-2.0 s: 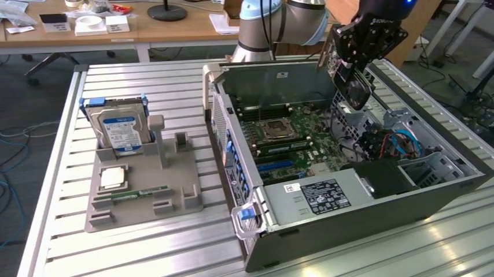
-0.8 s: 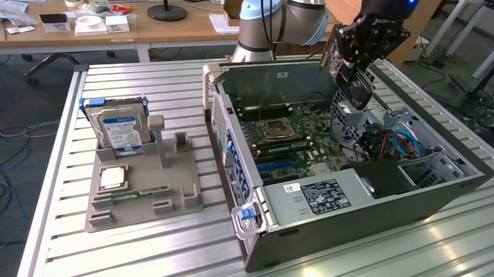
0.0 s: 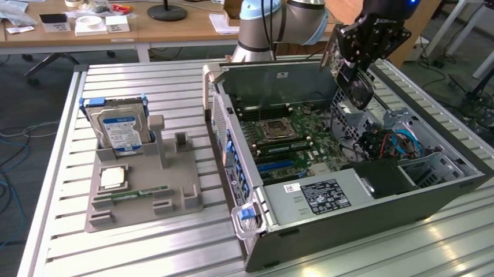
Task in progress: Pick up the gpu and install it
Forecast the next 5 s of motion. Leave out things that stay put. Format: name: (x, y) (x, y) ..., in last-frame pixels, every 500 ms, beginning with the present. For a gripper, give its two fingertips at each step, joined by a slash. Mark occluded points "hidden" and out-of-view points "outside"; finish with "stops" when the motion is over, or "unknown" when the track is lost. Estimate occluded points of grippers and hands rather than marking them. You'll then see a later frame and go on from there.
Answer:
graphics card: (349, 75) (353, 75) (356, 75) (360, 75) (360, 76) (360, 77) stops
gripper: (357, 74)/(349, 75) (361, 74)/(353, 75) (365, 74)/(357, 74) (368, 73)/(360, 74) (368, 74)/(361, 74) (369, 74)/(361, 75) (368, 77)/(360, 78) stops

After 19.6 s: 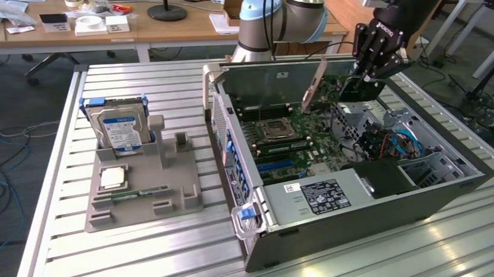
graphics card: (344, 88) (344, 88) (344, 89) (344, 89) (343, 90) (343, 91) (342, 92) (340, 94) (338, 96) (336, 98) (333, 101)
gripper: (355, 82)/(359, 87) (355, 82)/(359, 87) (355, 82)/(360, 87) (356, 82)/(361, 87) (356, 82)/(362, 88) (354, 83)/(359, 89) (353, 84)/(358, 89) (352, 85)/(356, 91) (348, 89)/(352, 95) (345, 92)/(350, 97) (343, 93)/(348, 99)

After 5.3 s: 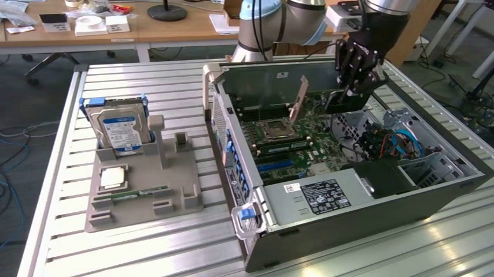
graphics card: (330, 102) (328, 103) (325, 105) (321, 106) (318, 108) (316, 111) (314, 114) (313, 118) (312, 120) stops
gripper: (340, 95)/(344, 100) (337, 97)/(341, 102) (335, 97)/(339, 103) (330, 98)/(334, 104) (327, 101)/(331, 107) (325, 104)/(328, 110) (323, 108)/(327, 114) (323, 111)/(326, 117) (321, 113)/(324, 119) stops

